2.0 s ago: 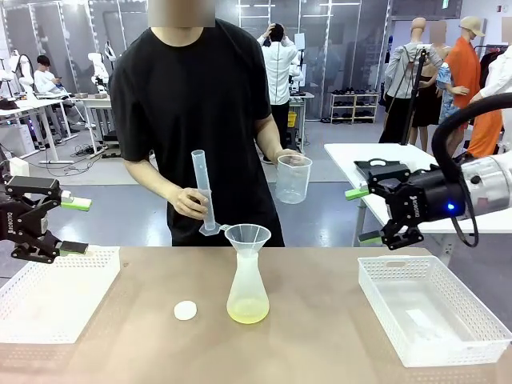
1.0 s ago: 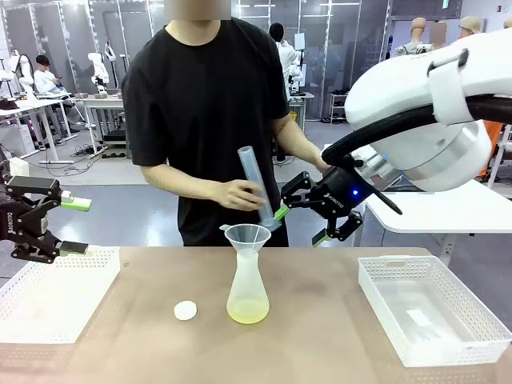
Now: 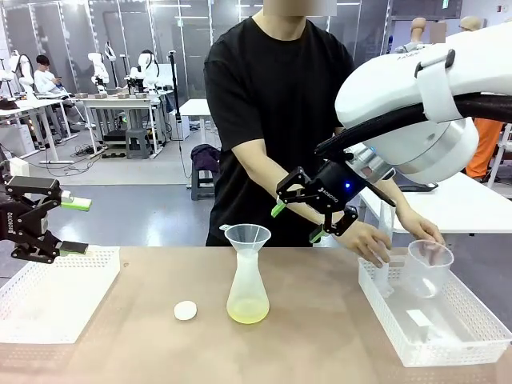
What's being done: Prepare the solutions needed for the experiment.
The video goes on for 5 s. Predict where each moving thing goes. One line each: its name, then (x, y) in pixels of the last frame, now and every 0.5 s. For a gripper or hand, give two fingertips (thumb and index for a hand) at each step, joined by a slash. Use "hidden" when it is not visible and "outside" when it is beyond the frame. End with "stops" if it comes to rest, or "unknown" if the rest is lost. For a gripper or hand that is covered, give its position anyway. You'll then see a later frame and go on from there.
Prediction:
clear plastic funnel: (247, 246) (247, 246) (247, 246) (247, 246) (247, 246) (247, 246) (246, 246) (244, 239) (243, 223) (251, 203) (275, 178)
hand on the left: (384, 238)/(391, 247) (387, 244)/(395, 255) (284, 237)/(288, 245) (216, 236)/(220, 243) (216, 240)/(220, 248) (217, 240)/(222, 248) (219, 239)/(223, 249) stops
hand on the right: (431, 242)/(443, 246) (430, 250)/(441, 252) (350, 241)/(357, 246) (295, 230)/(299, 238) (301, 228)/(303, 236) (294, 229)/(295, 238) (296, 235)/(299, 243) (299, 239)/(304, 246) (304, 241)/(308, 247) stops
robot's right gripper: (309, 239)/(274, 214) (297, 240)/(260, 220) (294, 240)/(256, 227) (283, 240)/(245, 230) (284, 242)/(254, 235) (267, 250)/(254, 246) (261, 249)/(258, 248) (259, 248)/(258, 247) (255, 235)/(254, 234) (256, 202)/(255, 202) (291, 184)/(290, 183)

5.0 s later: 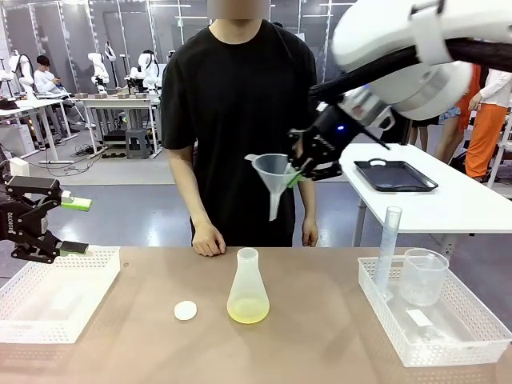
clear plastic funnel: (275, 178) (358, 197) (387, 207) (390, 214) (418, 247) (446, 281) (439, 298) (429, 312) (430, 326) stops
conical flask with yellow liquid: (248, 290) (248, 290) (248, 290) (250, 277) (246, 279) (242, 280) (239, 273) (237, 251) (239, 235) (242, 241) (235, 254)
white screw cap: (186, 310) (186, 310) (186, 310) (186, 310) (186, 310) (186, 310) (201, 272) (228, 208) (236, 201) (239, 207) (232, 220)
hand on the left: (221, 240)/(225, 252) (221, 240)/(225, 252) (252, 246)/(238, 270) (247, 234)/(250, 258) (234, 246)/(233, 267) (220, 257)/(216, 275) (204, 262)/(206, 279) (227, 202)/(230, 212) (236, 196)/(242, 204) (243, 196)/(237, 213) (234, 208)/(224, 224)
hand on the right: (305, 242)/(310, 247) (304, 242)/(310, 247) (304, 236)/(302, 245) (299, 235)/(298, 243) (284, 237)/(287, 245) (269, 238)/(275, 248) (241, 238)/(253, 261) (232, 223)/(237, 237) (234, 210)/(237, 218) (236, 215)/(240, 224) (245, 218)/(249, 226)
robot's right gripper: (291, 184)/(290, 183) (370, 202)/(369, 201) (400, 215)/(398, 214) (403, 220)/(402, 220) (488, 266)/(486, 265) (477, 286)/(475, 285) (463, 301)/(461, 300) (452, 307)/(444, 305) (459, 304)/(431, 294) stops

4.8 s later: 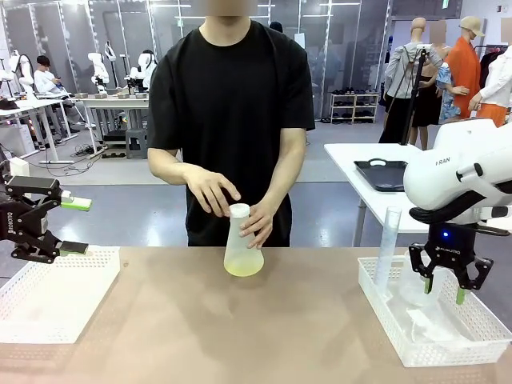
clear graduated cylinder: (387, 254) (387, 254) (387, 254) (387, 254) (387, 254) (387, 254) (387, 254) (387, 254) (387, 254) (374, 216) (363, 176)
clear plastic beaker: (423, 277) (423, 277) (423, 277) (423, 277) (423, 277) (423, 277) (423, 277) (423, 277) (423, 277) (407, 235) (391, 194)
conical flask with yellow liquid: (242, 244) (223, 268) (203, 293) (205, 297) stops
white screw cap: (239, 210) (222, 234) (206, 257) (201, 261) stops
white perforated basket: (431, 310) (431, 310) (431, 310) (431, 310) (431, 310) (431, 310) (431, 310) (431, 310) (431, 310) (411, 260) (391, 209)
hand on the left: (239, 198)/(229, 215) (227, 224)/(216, 236) (215, 250)/(203, 257) (219, 239)/(219, 244) (231, 227)/(241, 229) (246, 224)/(258, 227) (301, 232)/(310, 243) (376, 278)/(394, 294) (452, 324)/(479, 345) (424, 263)/(441, 278) (400, 203)/(407, 213)
hand on the right: (237, 218)/(241, 227) (258, 218)/(262, 225) (280, 219)/(283, 223) (288, 227)/(291, 234) (289, 227)/(291, 233) (287, 224)/(290, 230) (311, 213)/(310, 220) (343, 225)/(348, 235) (374, 238)/(387, 250) (371, 209)/(383, 218) (367, 177)/(377, 184)
robot's left gripper: (92, 206)/(88, 247) (92, 206)/(88, 247) (92, 207)/(88, 247) (92, 207)/(88, 247) (92, 207)/(88, 247) (92, 207)/(88, 247) (92, 207)/(88, 247) (92, 207)/(88, 247) (101, 210)/(97, 248) (134, 207)/(131, 219) (137, 206)/(131, 217)
robot's right gripper: (458, 302)/(430, 292) (458, 302)/(430, 292) (454, 285)/(426, 274) (452, 246)/(423, 229) (397, 230)/(380, 203) (380, 227)/(373, 196) (369, 232)/(365, 201) stops

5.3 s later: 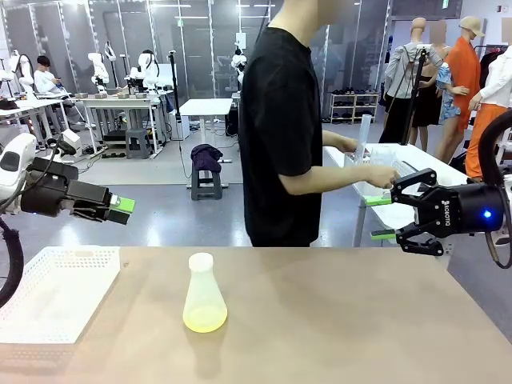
clear graduated cylinder: (361, 148) (370, 142) (377, 149) stops
clear plastic beaker: (382, 167) (388, 156) (394, 162) stops
white perforated basket: (382, 177) (388, 166) (395, 170) stops
hand on the left: (395, 172)/(398, 181) (397, 162)/(399, 169) (405, 166)/(406, 174) (391, 166)/(392, 174) (376, 166)/(377, 174) (368, 170)/(370, 177) (382, 186)/(390, 196) (391, 196)/(404, 208) stops
hand on the right: (361, 147)/(369, 154) (370, 142)/(377, 147) (376, 147)/(382, 153) (373, 148)/(380, 152) (371, 149)/(377, 151) (366, 152)/(372, 152) (352, 157)/(357, 158) (343, 161)/(349, 162) outside outside outside
robot's left gripper: (137, 207)/(132, 216) (139, 225)/(142, 205) (139, 232)/(147, 207) (144, 242)/(152, 217) (156, 272)/(165, 249) (163, 284)/(173, 262) (169, 282)/(180, 259) (181, 281)/(191, 259) (190, 285)/(200, 263) (196, 288)/(207, 267) (208, 286)/(218, 265)

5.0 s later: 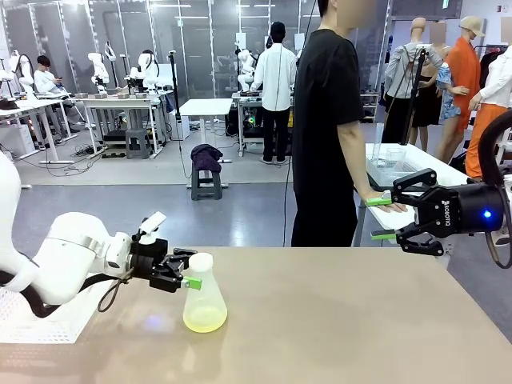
conical flask with yellow liquid: (205, 297) (205, 297) (204, 296) (201, 295) (197, 290) (174, 265) (124, 238) (71, 235) (51, 242) (48, 248) (47, 254)
white screw cap: (201, 262) (201, 262) (201, 260) (200, 259) (196, 253) (173, 229) (118, 202) (60, 198) (38, 205) (36, 211) (35, 218)
robot's left gripper: (208, 286)/(218, 265) (221, 287)/(230, 269) (226, 283)/(230, 273) (228, 276)/(229, 274) (225, 274)/(228, 269) (205, 249)/(208, 243) (151, 218)/(154, 212) (87, 208)/(89, 203) (68, 218)/(70, 213) (69, 220)/(70, 215) (60, 230)/(62, 225)

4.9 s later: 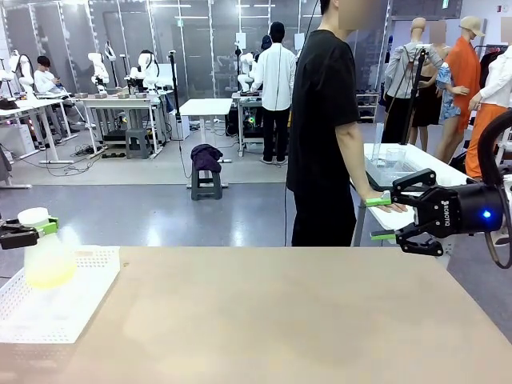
conical flask with yellow liquid: (46, 253) (52, 258) (59, 264) (65, 268) stops
white screw cap: (34, 217) (41, 223) (48, 230) (55, 236) (56, 238) stops
robot's left gripper: (64, 228)/(66, 223) (62, 233)/(65, 229) (70, 238)/(73, 234) (81, 247)/(83, 243) (80, 249)/(84, 242) (71, 259)/(80, 244) (66, 262)/(76, 245) (51, 262)/(60, 245) (38, 255)/(46, 238) (40, 257)/(47, 240) (27, 262)/(36, 245)

